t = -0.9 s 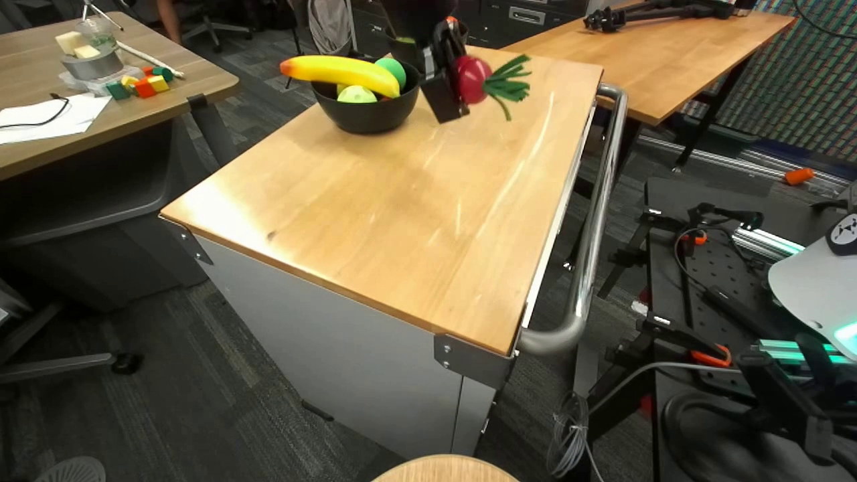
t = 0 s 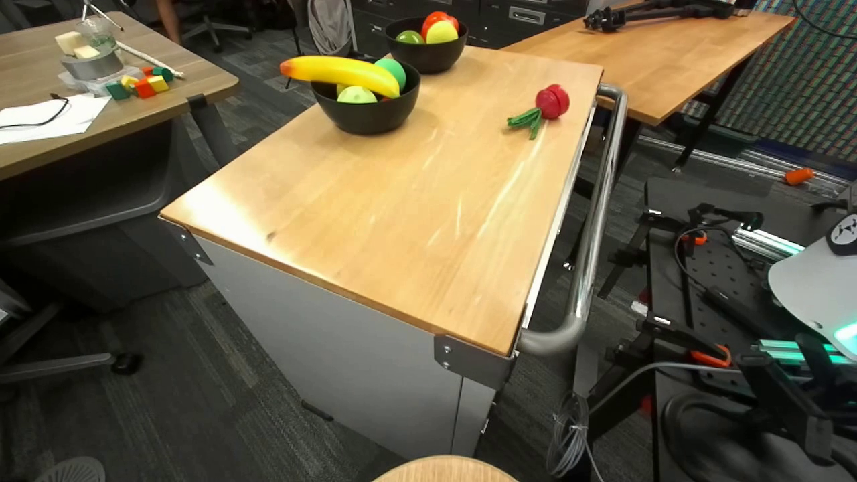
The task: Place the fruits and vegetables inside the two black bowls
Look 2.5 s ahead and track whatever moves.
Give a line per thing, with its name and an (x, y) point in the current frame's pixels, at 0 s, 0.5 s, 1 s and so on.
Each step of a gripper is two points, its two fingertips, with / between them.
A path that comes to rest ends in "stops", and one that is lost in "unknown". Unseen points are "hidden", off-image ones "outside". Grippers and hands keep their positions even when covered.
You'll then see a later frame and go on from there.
gripper: outside outside (405, 3)/(405, 8) (408, 28)/(407, 32) (412, 42)/(412, 47) (416, 25)/(412, 53)

